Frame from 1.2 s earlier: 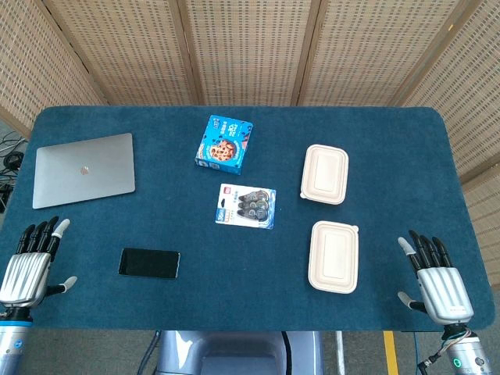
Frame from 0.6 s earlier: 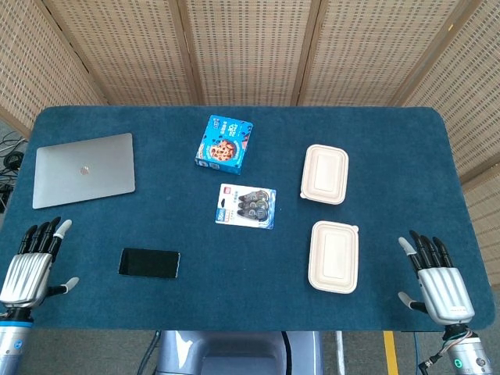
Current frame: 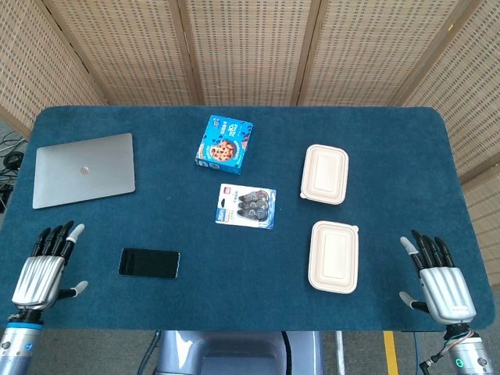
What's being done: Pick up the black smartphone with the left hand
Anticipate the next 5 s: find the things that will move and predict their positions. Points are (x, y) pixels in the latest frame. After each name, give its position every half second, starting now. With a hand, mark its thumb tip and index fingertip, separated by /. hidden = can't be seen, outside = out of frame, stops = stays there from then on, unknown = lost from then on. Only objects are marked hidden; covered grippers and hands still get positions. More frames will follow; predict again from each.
black smartphone with light blue back: (149, 263) (149, 263) (149, 263) (149, 263) (150, 262) (151, 262) (150, 261) (149, 258) (151, 256) (152, 250) (153, 245)
left robot hand: (86, 283)/(83, 226) (113, 283)/(118, 236) (136, 284)/(146, 243) (148, 281)/(158, 244) (149, 279)/(159, 243) (149, 276)/(158, 243) (150, 274)/(157, 245) (148, 268)/(155, 244) (148, 266)/(155, 251) (148, 259)/(154, 247) (150, 250)/(157, 237)

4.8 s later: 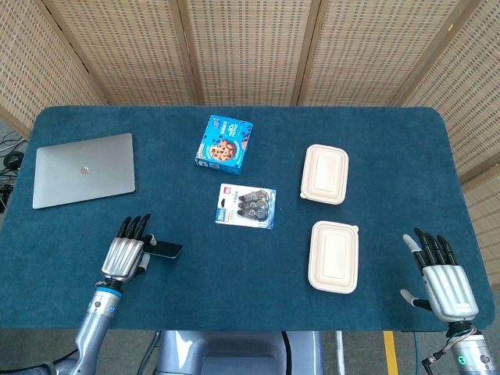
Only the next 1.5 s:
black smartphone with light blue back: (152, 247) (154, 241) (159, 227) (160, 227)
left robot hand: (148, 254)/(155, 243) (153, 244)/(161, 228) (151, 230)/(158, 202) (141, 239)/(145, 196)

